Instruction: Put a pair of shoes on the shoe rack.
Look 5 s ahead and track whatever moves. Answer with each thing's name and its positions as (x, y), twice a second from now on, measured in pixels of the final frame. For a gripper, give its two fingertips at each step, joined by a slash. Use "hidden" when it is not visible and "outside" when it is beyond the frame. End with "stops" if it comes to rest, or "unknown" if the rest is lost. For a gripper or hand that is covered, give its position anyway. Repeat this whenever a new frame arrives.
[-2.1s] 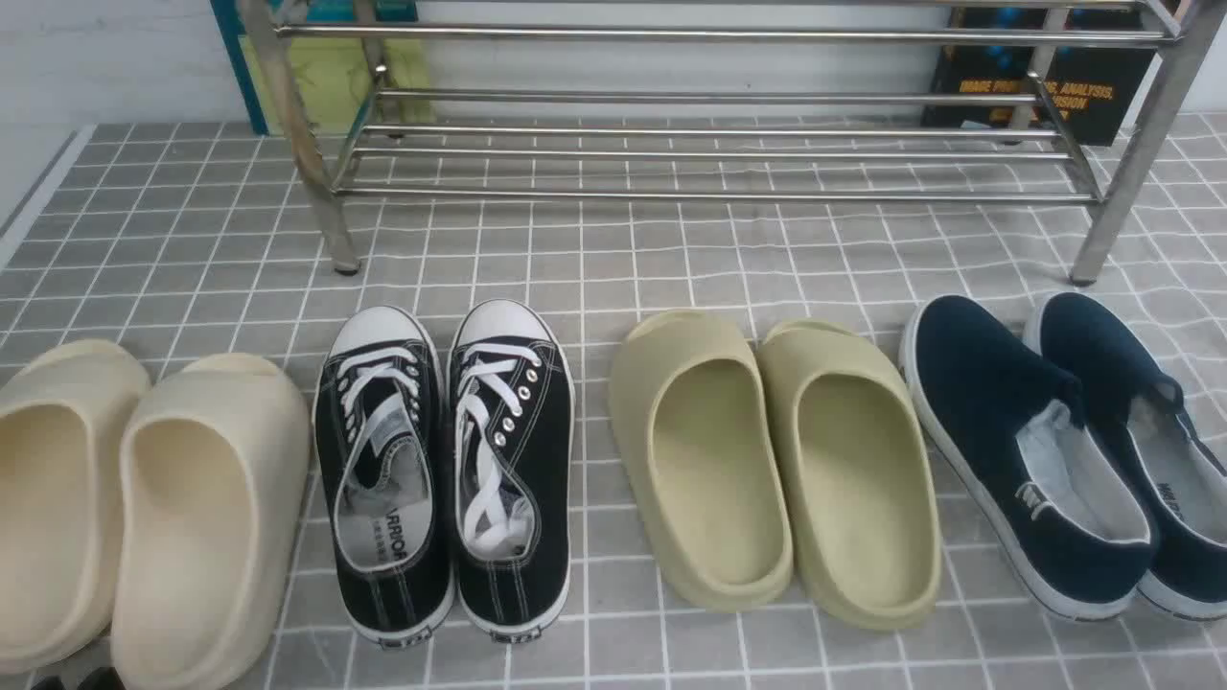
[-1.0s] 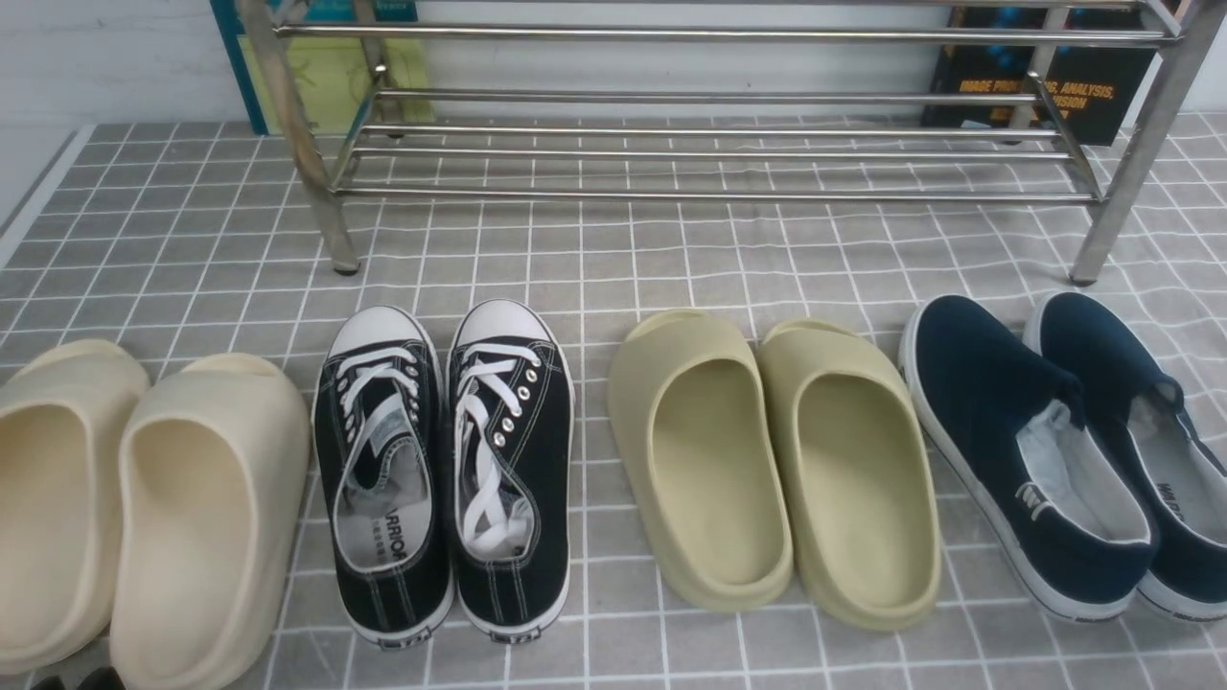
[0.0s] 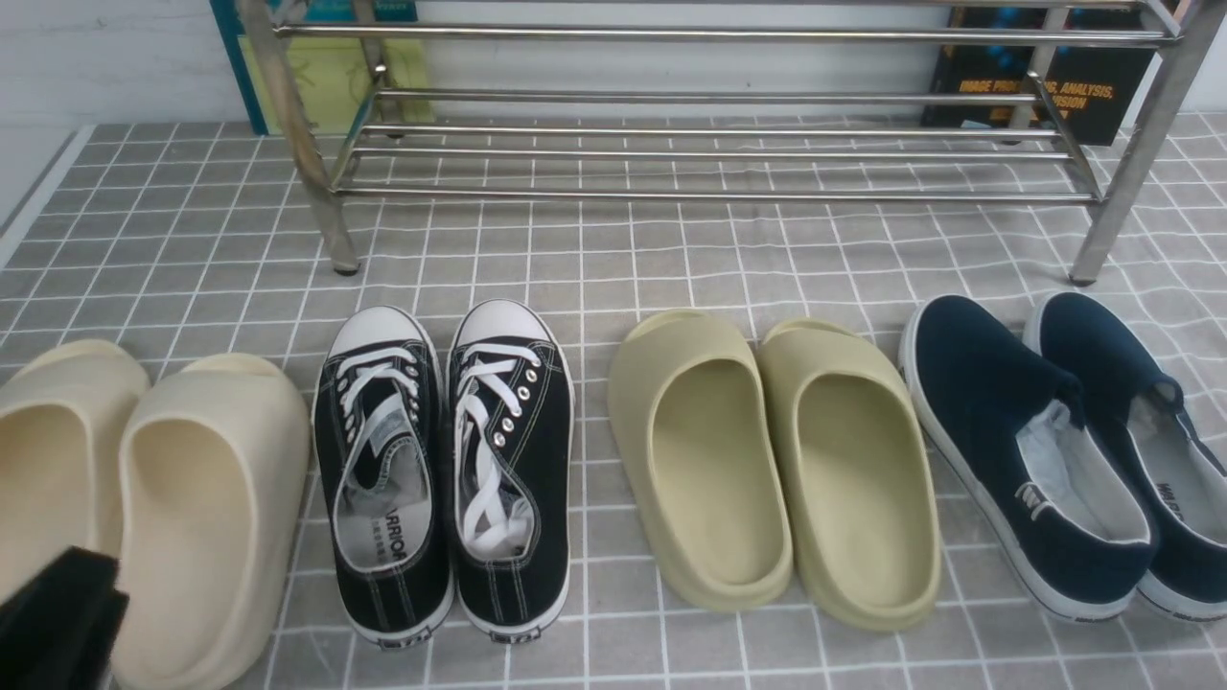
black lace-up canvas sneaker: (385, 473) (385, 473) (385, 473) (385, 473) (392, 460) (422, 392) (453, 324) (462, 239) (444, 154) (471, 149) (468, 144)
robot's left gripper: (84, 595)/(69, 563) (61, 555)/(42, 525) (79, 578)/(79, 578) (244, 515)/(253, 515) (341, 529)/(404, 517) (362, 531)/(362, 531) (358, 326)/(358, 326) (414, 265)/(414, 265) (424, 180)/(424, 180) (445, 147)/(445, 147) (429, 129)/(452, 121)

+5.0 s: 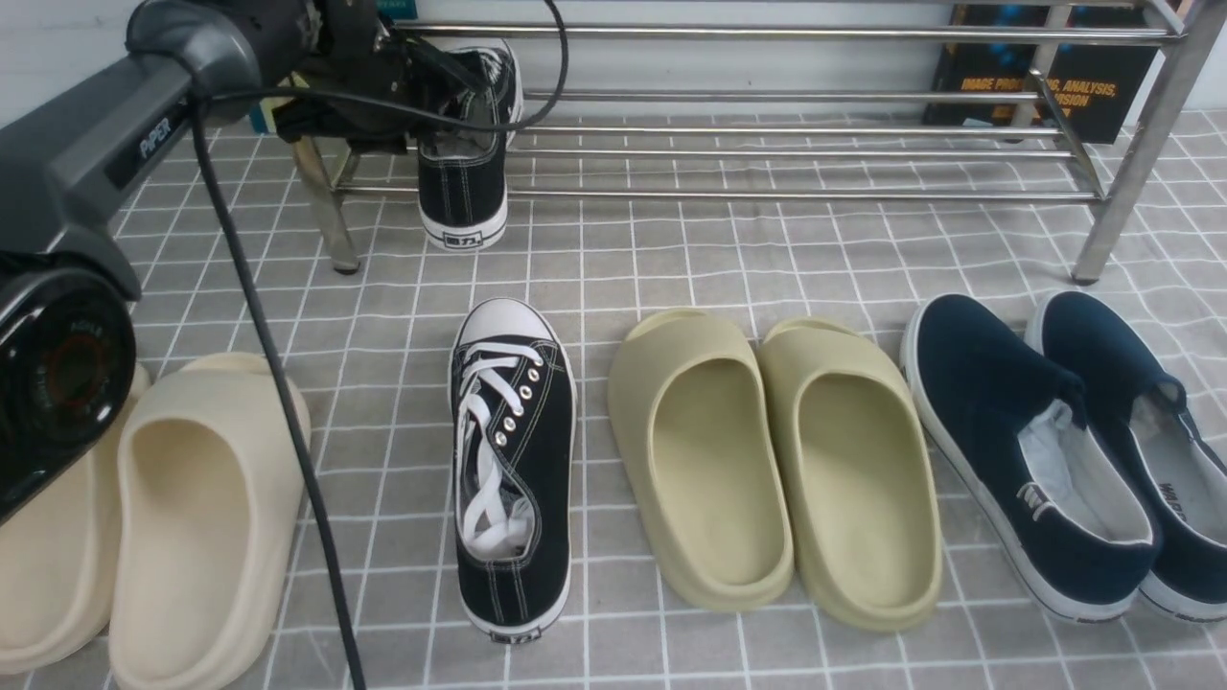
black lace-up canvas sneaker: (512, 470) (512, 470) (512, 470) (512, 470) (517, 470) (540, 394) (569, 243) (576, 157) (583, 120) (582, 129) (581, 137)
robot's left gripper: (429, 129)/(452, 121) (302, 32)/(344, 26) (339, 327)/(383, 320) (451, 502)/(493, 500) (482, 543)/(507, 542) (494, 436)/(494, 436) (544, 314)/(544, 314) (570, 200)/(570, 200) (567, 141)/(576, 137) (519, 120)/(538, 115) (454, 199)/(454, 199)

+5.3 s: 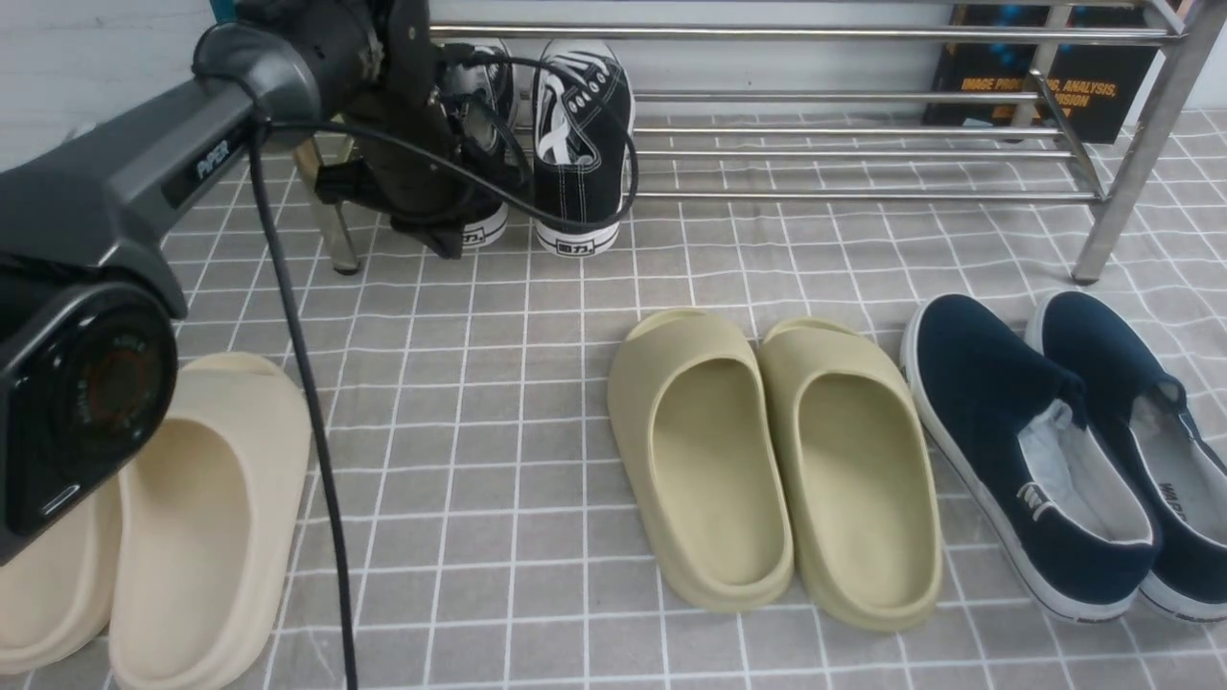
robot's left gripper: (479, 236)/(479, 236) (460, 209)/(460, 209) (605, 215)/(605, 215) (584, 193)/(584, 193) outside (39, 158)/(39, 158) outside (63, 558)/(63, 558) (37, 654)/(37, 654) (30, 688)/(30, 688) (30, 688)/(30, 688)

